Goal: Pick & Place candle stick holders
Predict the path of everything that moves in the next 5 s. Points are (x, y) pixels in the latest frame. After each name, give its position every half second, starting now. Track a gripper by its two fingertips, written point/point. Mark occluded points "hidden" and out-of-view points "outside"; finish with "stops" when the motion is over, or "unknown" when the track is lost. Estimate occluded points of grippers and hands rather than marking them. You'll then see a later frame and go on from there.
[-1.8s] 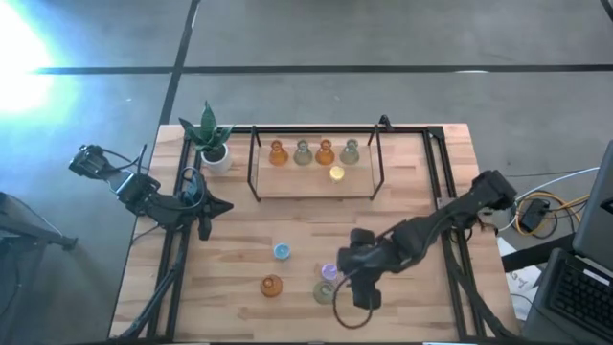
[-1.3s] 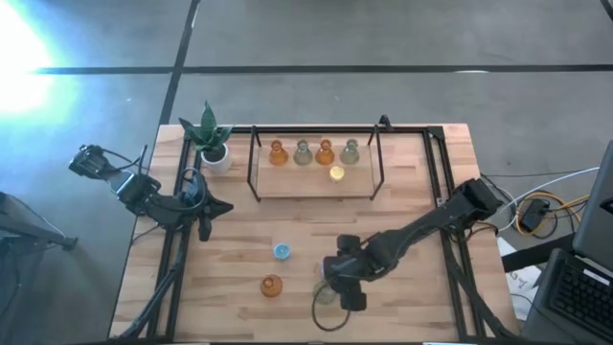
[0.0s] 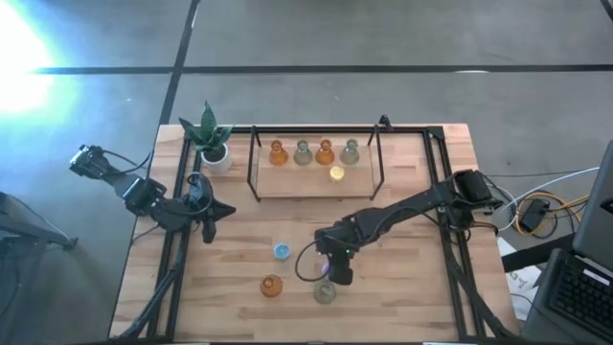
robot's right gripper: (332, 268)/(332, 263) (331, 266)/(331, 262) (332, 269)/(333, 264) (330, 270)/(331, 266) (328, 268)/(329, 267) (331, 263)/(332, 257) (333, 263)/(334, 257) (334, 261)/(334, 261) (327, 245)/(327, 245) (314, 201)/(314, 201) (315, 175)/(315, 175)

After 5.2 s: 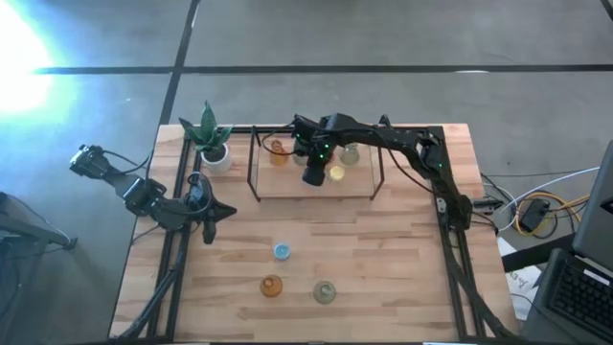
robot's right gripper: (312, 169)/(312, 169) (314, 166)/(314, 166) (317, 163)/(317, 163) (317, 166)/(317, 165) (317, 166)/(317, 166) (316, 168)/(319, 163) (314, 164)/(318, 157) (319, 156)/(322, 151) (334, 155)/(335, 151) (372, 196)/(372, 196) (395, 205)/(395, 205)

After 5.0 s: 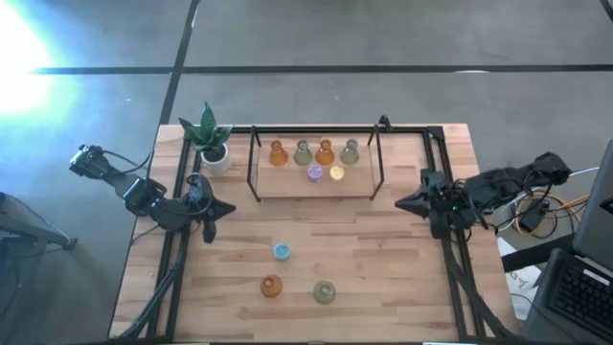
robot's left gripper: (236, 207)/(236, 208) (236, 207)/(236, 207) (235, 205)/(235, 206) (236, 201)/(238, 210) (263, 204)/(265, 219) (277, 218)/(276, 232) (281, 226)/(281, 240) (280, 239)/(280, 252) (282, 238)/(281, 256) (285, 236)/(284, 257) (283, 241)/(281, 261)
robot's right gripper: (395, 205)/(395, 205) (383, 211)/(383, 211) (388, 201)/(388, 201) (393, 187)/(393, 187) stops

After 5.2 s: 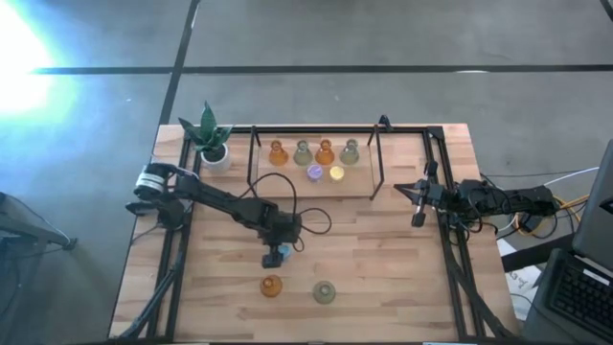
blue candle: (282, 252) (282, 250) (282, 247) (282, 237) hidden hidden hidden hidden hidden hidden hidden
robot's left gripper: (284, 242)/(283, 262) (287, 240)/(286, 260) (287, 240)/(287, 255) (283, 233)/(284, 247) (296, 200)/(300, 212) (291, 168)/(299, 178) stops

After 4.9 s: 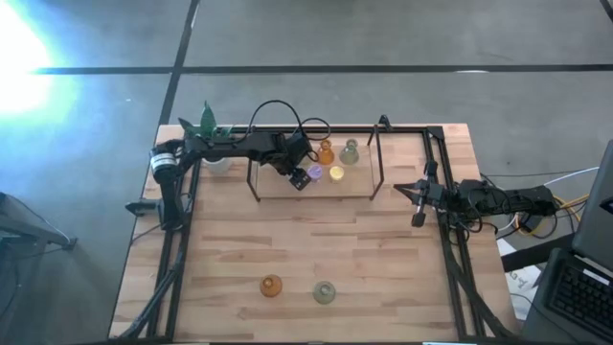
robot's left gripper: (292, 168)/(302, 177) (293, 168)/(302, 178) (294, 164)/(303, 174) (294, 161)/(304, 172) (294, 150)/(304, 161) (287, 146)/(297, 158) (292, 142)/(302, 154) (301, 143)/(305, 160) (278, 213)/(270, 234) (238, 267)/(230, 284) (240, 279)/(232, 295)

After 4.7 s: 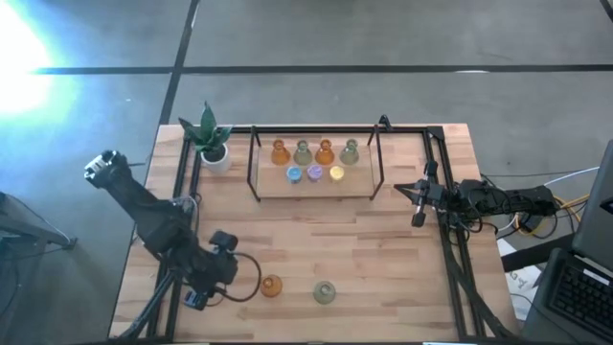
robot's left gripper: (235, 275)/(227, 291) (244, 282)/(236, 297) (253, 280)/(247, 295) (258, 273)/(254, 288) (266, 266)/(261, 283) (271, 257)/(263, 277) (299, 267)/(287, 286) (312, 285)/(297, 301) (324, 282)/(312, 298) (333, 288)/(320, 303) (333, 292)/(324, 302)

